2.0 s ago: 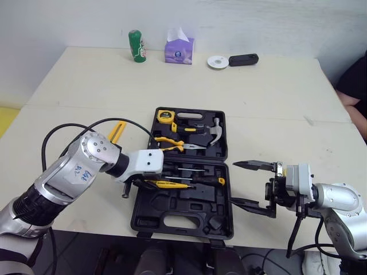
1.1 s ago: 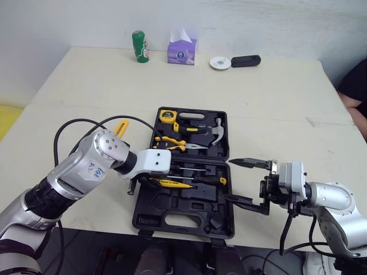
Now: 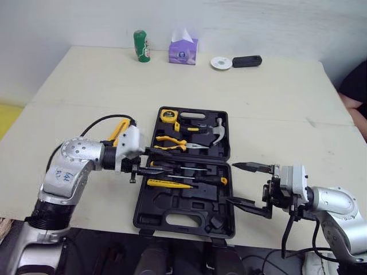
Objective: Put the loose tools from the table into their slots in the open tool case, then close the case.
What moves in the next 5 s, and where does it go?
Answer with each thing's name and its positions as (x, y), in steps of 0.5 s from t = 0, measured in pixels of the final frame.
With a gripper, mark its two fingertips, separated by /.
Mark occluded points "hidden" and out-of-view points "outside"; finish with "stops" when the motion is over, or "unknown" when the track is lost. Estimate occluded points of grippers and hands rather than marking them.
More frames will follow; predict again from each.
left gripper: (173, 155)/(172, 170) (173, 170)/(169, 175) (174, 180)/(170, 183) (174, 180)/(170, 183) (177, 183)/(174, 186) (178, 180)/(173, 184) (109, 148)/(121, 166) (18, 167)/(34, 173) (0, 175)/(20, 176) (23, 153)/(49, 159) (66, 139)/(89, 147)
right gripper: (231, 164)/(225, 199) (234, 168)/(228, 202) (234, 168)/(228, 202) (234, 166)/(227, 200) (234, 165)/(227, 199) (241, 164)/(233, 197) (329, 151)/(306, 178) outside outside (355, 135)/(323, 155) (323, 131)/(296, 157)

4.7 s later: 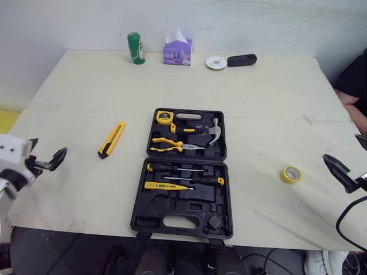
yellow utility knife: (112, 140) (111, 139) (112, 138) (115, 137) (119, 132) (133, 131) (172, 167) (181, 202) (183, 203) stops
left gripper: (38, 139)/(67, 147) (85, 140)/(104, 147) (107, 138)/(124, 143) (111, 136)/(124, 139) (116, 129)/(125, 134) (130, 126)/(136, 136) (168, 161)/(165, 177) (176, 200)/(176, 209) (181, 201)/(180, 210) (187, 192)/(183, 212) (193, 184)/(186, 214)
right gripper: (355, 135)/(323, 155) (301, 128)/(278, 158) (267, 126)/(250, 162) (250, 134)/(238, 171) (251, 145)/(241, 182) (259, 152)/(249, 188) (257, 151)/(247, 186) (250, 166)/(244, 204) (246, 168)/(240, 206) (247, 164)/(240, 202) (247, 160)/(240, 197)

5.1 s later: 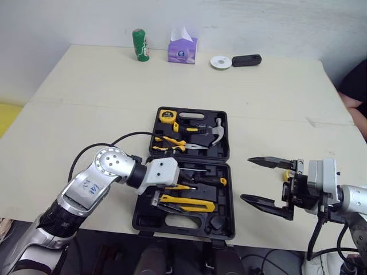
left gripper: (194, 182)/(187, 214) (194, 191)/(189, 212) (193, 205)/(190, 210) (193, 204)/(190, 207) (194, 197)/(190, 201) (193, 190)/(190, 194) (93, 127)/(103, 140) (89, 128)/(103, 142) (85, 130)/(103, 144) (113, 127)/(130, 145) (173, 129)/(182, 158)
right gripper: (247, 159)/(240, 197) (253, 171)/(248, 209) (253, 174)/(249, 212) (253, 174)/(248, 211) (256, 174)/(250, 210) (264, 173)/(256, 206) (366, 165)/(349, 194) (366, 167)/(351, 195) (366, 169)/(353, 196) (355, 173)/(341, 198) (327, 171)/(314, 197)

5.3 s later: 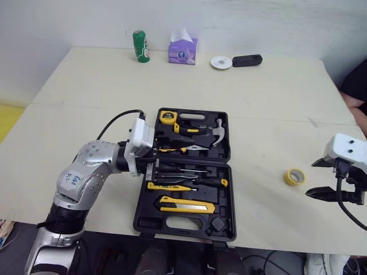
yellow tape roll: (295, 177) (295, 177) (295, 177) (295, 177) (295, 177) (295, 179) (268, 183) (222, 202) (216, 217) (217, 221) (219, 222)
left gripper: (196, 142)/(198, 177) (202, 151)/(201, 186) (202, 157)/(201, 191) (199, 159)/(198, 193) (195, 162)/(194, 194) (192, 161)/(192, 195) (188, 159)/(187, 195) (183, 163)/(182, 199) (182, 171)/(181, 207) stops
right gripper: (311, 166)/(305, 194) (308, 169)/(304, 196) (303, 171)/(301, 197) (299, 172)/(298, 198) (294, 174)/(294, 198) (293, 177)/(293, 192) (267, 184)/(267, 193) (224, 204)/(225, 213) (218, 217)/(221, 226) (218, 219)/(223, 229) (219, 219)/(227, 233)

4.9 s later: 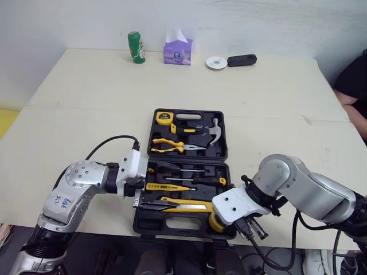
yellow voltage tester pen: (168, 187) (168, 187) (168, 187) (168, 187) (168, 188) (166, 188) (168, 188) (170, 188) (171, 185) (172, 182) (173, 178)
yellow utility knife: (183, 206) (183, 206) (183, 206) (183, 206) (183, 206) (182, 207) (183, 207) (185, 207) (186, 203) (187, 200) (188, 196)
yellow tape roll: (218, 222) (219, 221) (220, 221) (219, 221) (217, 222) (215, 223) (218, 224) (220, 225) (220, 221) (221, 217) (221, 214)
black tool case: (186, 174) (186, 174) (186, 174) (186, 174) (185, 174) (184, 175) (186, 175) (188, 175) (189, 172) (190, 170) (191, 167)
left gripper: (181, 169)/(180, 205) (179, 168)/(179, 202) (177, 168)/(176, 203) (173, 165)/(172, 198) (167, 167)/(166, 200) (162, 167)/(161, 196) (148, 160)/(148, 176) (134, 152)/(135, 155) (139, 152)/(141, 155) (145, 151)/(146, 154) (151, 150)/(152, 154)
right gripper: (220, 220)/(225, 231) (217, 216)/(234, 240) (216, 212)/(234, 242) (211, 217)/(215, 227) (205, 227)/(206, 231) (207, 222)/(208, 226) (226, 195)/(226, 199) (244, 168)/(244, 172) (242, 166)/(242, 169) (240, 163)/(239, 166) (237, 160)/(237, 163)

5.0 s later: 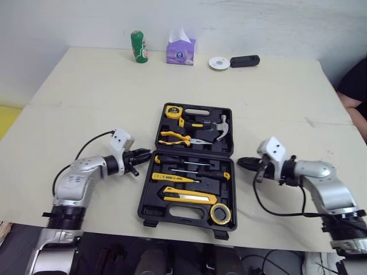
yellow voltage tester pen: (173, 178) (171, 179) (169, 178) (168, 177) (166, 177) (165, 176) (166, 176) (174, 157) (173, 152) hidden hidden
yellow utility knife: (188, 196) (185, 196) (184, 196) (182, 195) (181, 194) (179, 194) (181, 193) (188, 172) (186, 167) (182, 169) (178, 170)
yellow tape roll: (221, 214) (219, 214) (217, 213) (215, 212) (214, 212) (212, 211) (214, 209) (219, 186) (216, 182) (211, 182) (206, 183)
black tool case: (191, 167) (189, 167) (187, 166) (185, 165) (184, 165) (183, 164) (184, 163) (193, 131) (194, 131) (185, 147) (178, 160)
left gripper: (151, 150)/(152, 154) (157, 139)/(157, 143) (161, 133)/(161, 137) (161, 134)/(160, 138) (161, 133)/(160, 137) (160, 132)/(159, 136) (160, 132)/(159, 136) (159, 110)/(160, 114) (155, 109)/(157, 114) (138, 117)/(142, 139) (124, 123)/(131, 159)
right gripper: (237, 160)/(237, 163) (231, 146)/(231, 149) (226, 136)/(227, 140) (223, 136)/(224, 140) (221, 137)/(222, 141) (220, 139)/(220, 143) (219, 135)/(220, 139) (229, 121)/(228, 125) (234, 120)/(231, 124) (244, 130)/(233, 142) (251, 137)/(235, 156)

